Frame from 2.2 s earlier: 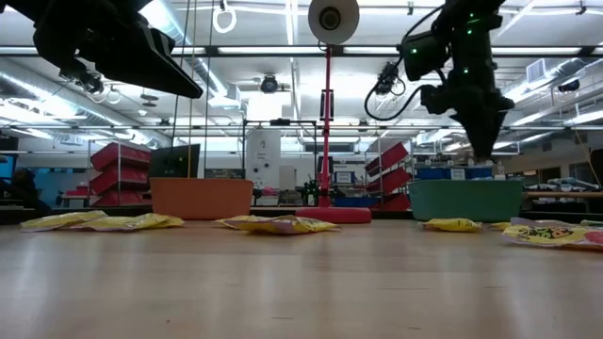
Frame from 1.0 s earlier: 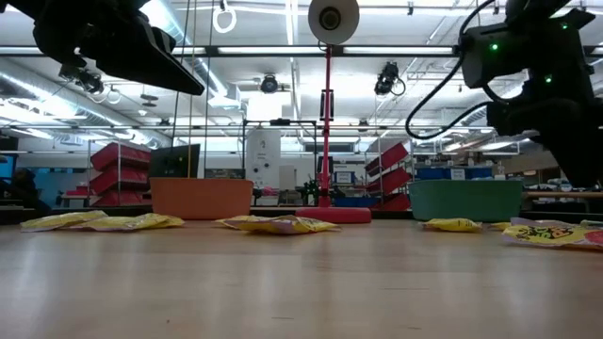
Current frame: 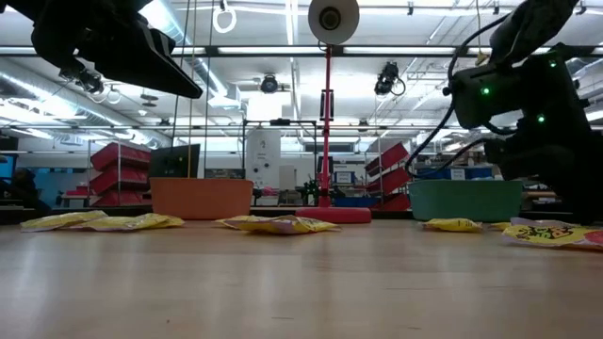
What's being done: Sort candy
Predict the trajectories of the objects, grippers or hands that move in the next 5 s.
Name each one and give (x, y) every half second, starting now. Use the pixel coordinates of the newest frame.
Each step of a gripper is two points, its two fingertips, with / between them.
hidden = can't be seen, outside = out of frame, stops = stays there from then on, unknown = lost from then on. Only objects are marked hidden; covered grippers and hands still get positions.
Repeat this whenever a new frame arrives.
small green candy packet: (593, 223) (593, 223) (593, 223) (591, 221) (513, 159) (426, 137) (440, 147) hidden hidden hidden hidden
robot's right gripper: (596, 225)/outside (598, 231)/outside outside (595, 227)/(598, 225) (515, 158)/(518, 158) (426, 129)/(428, 130) (436, 143)/(438, 143) (449, 184)/(451, 184) (453, 195)/(456, 195) (450, 195)/(459, 194) (448, 196)/(460, 194)

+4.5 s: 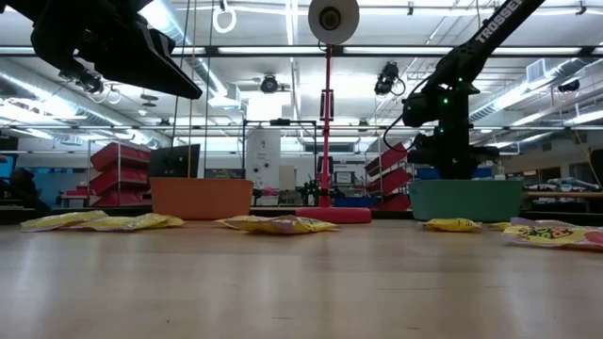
robot's left gripper: (199, 94)/(195, 94) (199, 94)/(195, 94) (199, 94)/(195, 94) (199, 73)/(195, 68) (186, 60)/(183, 53) (146, 100)/(144, 96) (160, 97)/(159, 95) (171, 119)/(169, 123) (180, 126)/(179, 132) (200, 136)/(198, 143) (263, 100)/(260, 106)
robot's right gripper: (450, 195)/(459, 194) (448, 196)/(460, 194) (445, 195)/(463, 193) (408, 106)/(420, 110) (368, 57)/(371, 65) (322, 61)/(325, 70) (277, 109)/(286, 112) (304, 161)/(313, 159) (289, 205)/(300, 201) (297, 224)/(307, 220) (301, 223)/(302, 223)

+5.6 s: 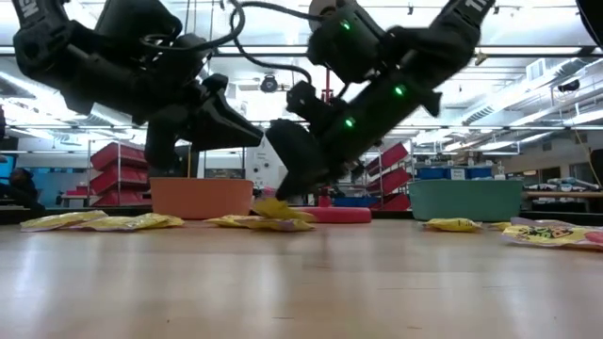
yellow candy pouch: (280, 210) (268, 194) (282, 189) (289, 183) (284, 178) (280, 174) (279, 173) (278, 156) (271, 110) (236, 76) (190, 105)
robot's left gripper: (261, 135)/(259, 140) (258, 138)/(256, 142) (257, 137)/(256, 139) (251, 135)/(250, 135) (251, 148)/(250, 147) (256, 152)/(255, 151) (258, 156)/(257, 156) (259, 152)/(259, 152) (252, 112)/(252, 112) (225, 52)/(225, 52) (178, 91)/(178, 91)
robot's right gripper: (279, 199)/(279, 199) (262, 164)/(262, 164) (272, 124)/(272, 124) (286, 147)/(286, 147) (281, 140)/(281, 140) (278, 137)/(278, 137) (277, 135)/(277, 135) (278, 136)/(278, 136) (311, 85)/(313, 86) (330, 70)/(332, 72) (334, 96)/(335, 96)

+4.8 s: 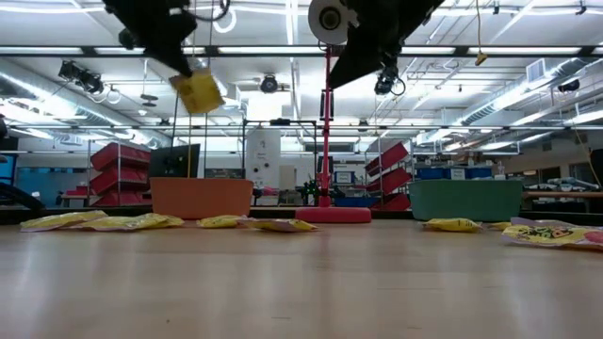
yellow candy pouch: (198, 91) (179, 125) (174, 149) (173, 166) hidden hidden hidden hidden hidden hidden hidden
yellow candy pouch: (279, 225) (279, 225) (279, 225) (279, 225) (279, 225) (279, 225) (279, 225) (277, 224) (277, 222) (274, 210) (247, 137)
robot's left gripper: (192, 74)/(192, 74) (174, 108)/(174, 108) (169, 143)/(169, 143) (172, 153)/(172, 153) (170, 154)/(173, 155) (187, 136)/(192, 136) (196, 77)/(199, 74) (194, 63)/(197, 59) (196, 58)/(198, 53) (192, 58)/(194, 54) (197, 76)/(191, 72)
robot's right gripper: (330, 86)/(332, 87) (345, 119)/(347, 120) (352, 136)/(354, 136) (353, 141)/(355, 141) (349, 137)/(350, 137) (328, 141)/(330, 141) (280, 179)/(286, 178) (278, 218)/(288, 211) (292, 232)/(299, 226) (294, 226)/(294, 226) (265, 146)/(265, 146)

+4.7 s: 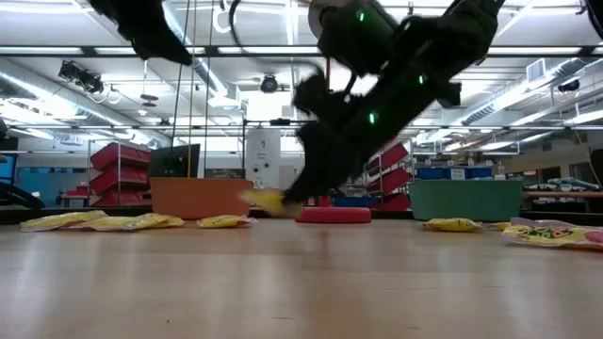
yellow candy pouch: (271, 202) (231, 93) (233, 59) (236, 57) (239, 54) (239, 53) (219, 62) (198, 72) (188, 99) (194, 148) (191, 167)
robot's left gripper: (191, 63)/(191, 59) (200, 71)/(192, 66) (205, 60)/(197, 55) (223, 69)/(215, 66) (226, 62)/(217, 58) (221, 60)/(221, 60) (203, 31)/(203, 31) (189, 55)/(189, 55) (177, 92)/(177, 92) (188, 136)/(188, 136) (184, 162)/(184, 162)
robot's right gripper: (287, 206)/(287, 206) (250, 91)/(250, 91) (251, 54)/(251, 54) (256, 46)/(256, 46) (256, 50)/(256, 50) (258, 49)/(258, 50) (268, 41)/(264, 52) (272, 33)/(270, 36) (279, 18)/(279, 18) (291, 18)/(291, 18) (315, 34)/(315, 34)

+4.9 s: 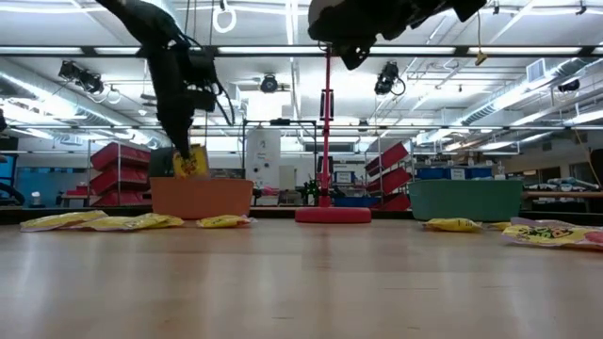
robot's left gripper: (185, 156)/(185, 156) (181, 169)/(181, 169) (184, 169)/(184, 168) (189, 154)/(190, 154) (194, 81)/(194, 77) (183, 52)/(181, 46) (163, 41)/(160, 34) (163, 16)/(160, 8) (162, 17)/(159, 10) stops
robot's right gripper: (314, 31)/(314, 31) (315, 36)/(315, 36) (315, 36)/(315, 36) (309, 50)/(309, 50) (293, 37)/(293, 37) (291, 38)/(291, 38) (287, 33)/(287, 33) (370, 134)/(370, 134) (536, 181)/(534, 181) (556, 215)/(538, 213) (556, 242)/(541, 240)

